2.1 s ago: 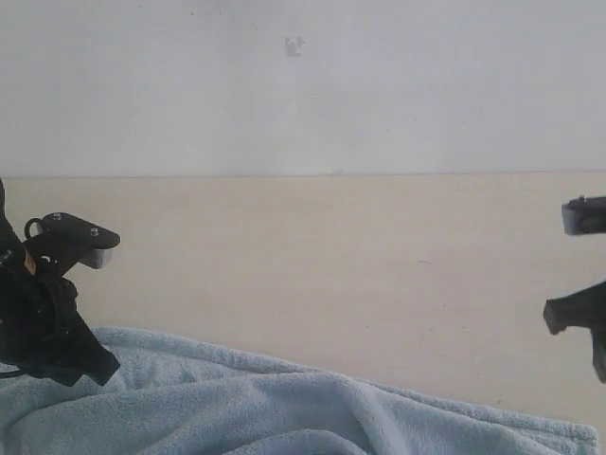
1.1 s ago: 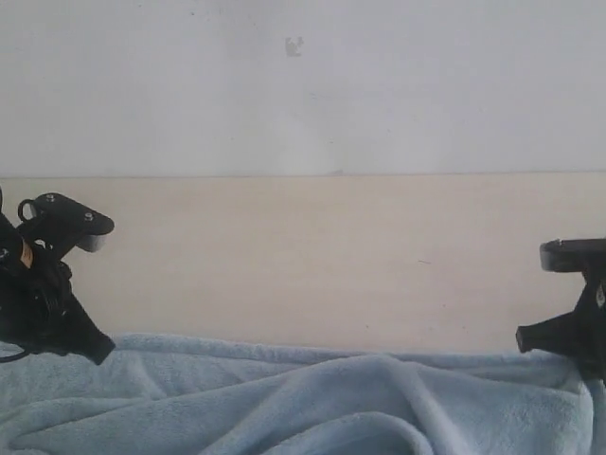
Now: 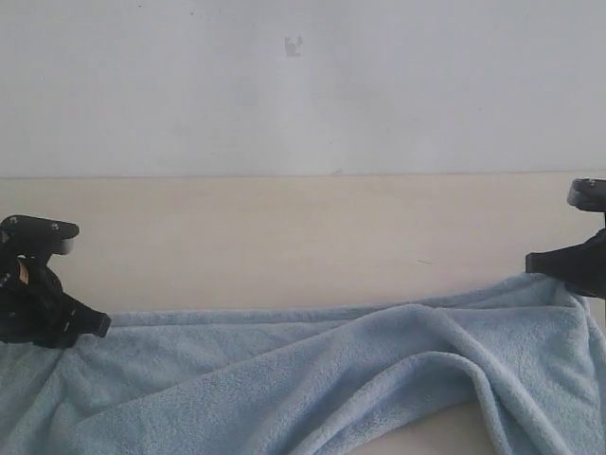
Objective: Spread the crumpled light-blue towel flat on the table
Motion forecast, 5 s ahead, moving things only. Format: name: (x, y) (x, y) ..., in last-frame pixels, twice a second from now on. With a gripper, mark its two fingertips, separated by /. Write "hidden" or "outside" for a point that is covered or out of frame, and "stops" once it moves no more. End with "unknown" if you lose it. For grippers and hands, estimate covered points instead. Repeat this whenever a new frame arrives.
light-blue towel: (303, 384) (300, 309) (296, 189) (302, 220) (309, 333) (313, 320) (309, 329) (309, 329) (309, 329) (312, 329) (316, 328)
robot's left gripper: (44, 341)/(72, 346) (54, 263)/(58, 263) outside outside (97, 218)/(101, 219) (101, 190)/(132, 203) (46, 172)/(107, 187) (101, 323)/(105, 322) (197, 242)/(199, 240) (199, 242)/(201, 241) (179, 247)/(181, 246)
robot's right gripper: (568, 283)/(571, 284) (602, 207)/(604, 208) outside outside (588, 198)/(591, 198) (561, 174)/(564, 174) (577, 175)/outside outside outside outside outside

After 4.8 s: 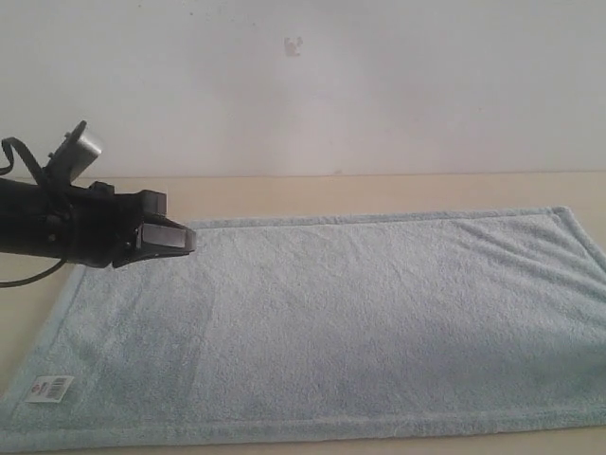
robot's left gripper: (194, 244)/(196, 243) (138, 247)/(141, 246) (171, 285)/(173, 285) (119, 258)/(122, 258) (132, 258)/(135, 258) (151, 247)/(154, 247) (136, 156)/(139, 156) outside outside stops
robot's right gripper: outside (579, 315)/(581, 315) outside (587, 296)/(589, 296) (547, 245)/(548, 245) (534, 219)/(535, 219) (537, 203)/(539, 203) (595, 307)/(596, 307) outside outside outside

